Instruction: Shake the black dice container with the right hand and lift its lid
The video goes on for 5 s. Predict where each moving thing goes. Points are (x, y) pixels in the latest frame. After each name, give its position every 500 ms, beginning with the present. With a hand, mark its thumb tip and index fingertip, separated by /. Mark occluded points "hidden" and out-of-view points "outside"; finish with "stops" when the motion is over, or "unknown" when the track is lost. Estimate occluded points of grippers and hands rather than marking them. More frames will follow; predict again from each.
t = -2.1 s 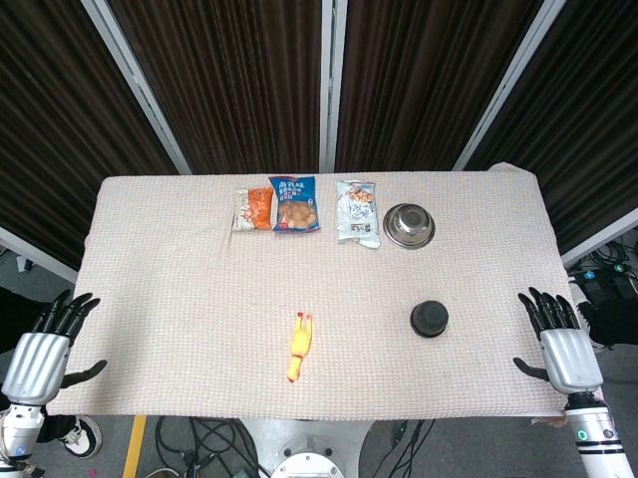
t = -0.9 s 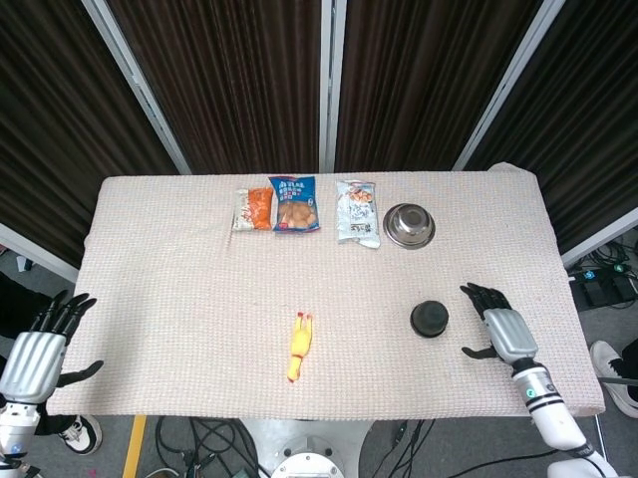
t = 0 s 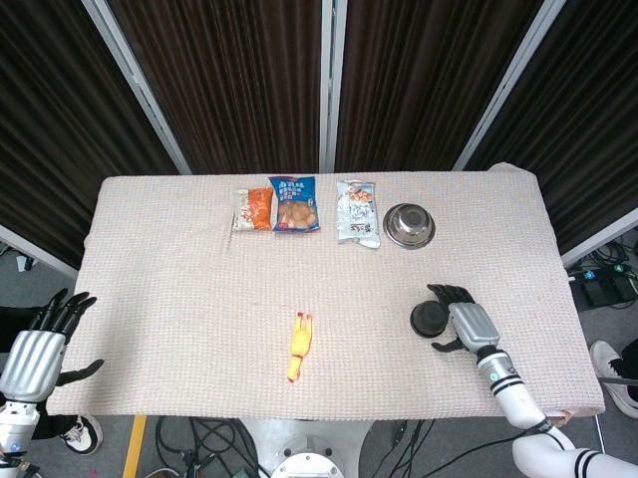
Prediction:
black dice container lid: (430, 319) (430, 319) (429, 318) (429, 317) (430, 313) (434, 302) (434, 285) (436, 298) (464, 276) (474, 271) (446, 292)
black dice container base: (429, 320) (429, 320) (428, 319) (427, 318) (428, 315) (433, 303) (432, 286) (435, 299) (462, 276) (472, 272) (445, 293)
right robot hand: (433, 345)/(428, 286) (432, 342)/(430, 285) (428, 338)/(427, 288) (427, 336)/(428, 295) (428, 333)/(430, 294) (432, 321)/(429, 281) (428, 308)/(428, 261) (434, 320)/(430, 273) (456, 298)/(463, 249) (467, 293)/(472, 246) (446, 312)/(440, 270)

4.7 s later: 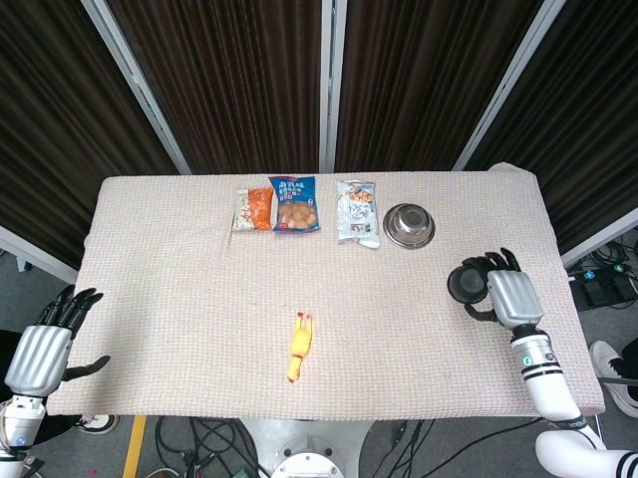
black dice container lid: (468, 285) (432, 297) (392, 302) (379, 299) (432, 282) (401, 292) (403, 288) (399, 291) (403, 288) (414, 287) (413, 291)
black dice container base: (467, 286) (431, 298) (391, 303) (378, 300) (431, 283) (400, 293) (401, 289) (398, 292) (402, 289) (413, 288) (411, 292)
right robot hand: (466, 305)/(463, 262) (433, 317)/(425, 276) (394, 322)/(383, 281) (382, 319)/(368, 279) (431, 303)/(425, 261) (402, 312)/(395, 271) (405, 308)/(395, 267) (401, 311)/(391, 270) (406, 308)/(393, 268) (416, 308)/(406, 266) (415, 312)/(405, 270)

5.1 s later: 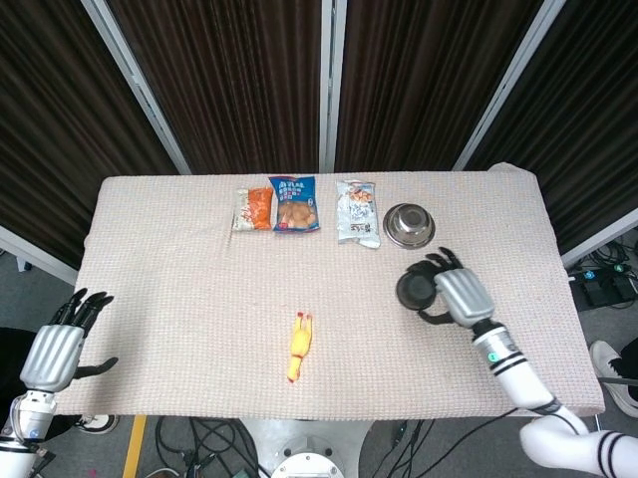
black dice container lid: (417, 290) (442, 296) (431, 307) (423, 315) (422, 317) (423, 317) (420, 311) (468, 294) (476, 307) stops
black dice container base: (415, 291) (440, 297) (429, 308) (422, 316) (421, 318) (421, 318) (416, 314) stops
left robot hand: (117, 358)/(113, 297) (119, 358)/(115, 296) (116, 358)/(112, 297) (112, 359)/(107, 298) (111, 360)/(106, 298) (111, 358)/(106, 297) (111, 358)/(105, 297) (112, 358)/(106, 297) (112, 360)/(106, 298) (109, 356)/(103, 295) (106, 354)/(98, 292)
right robot hand: (419, 312)/(408, 269) (441, 318)/(434, 276) (431, 327)/(424, 287) (424, 334)/(415, 294) (426, 337)/(416, 281) (424, 335)/(421, 295) (420, 329)/(420, 292) (466, 312)/(472, 275) (477, 325)/(482, 264) (486, 330)/(486, 264) (521, 350)/(520, 285)

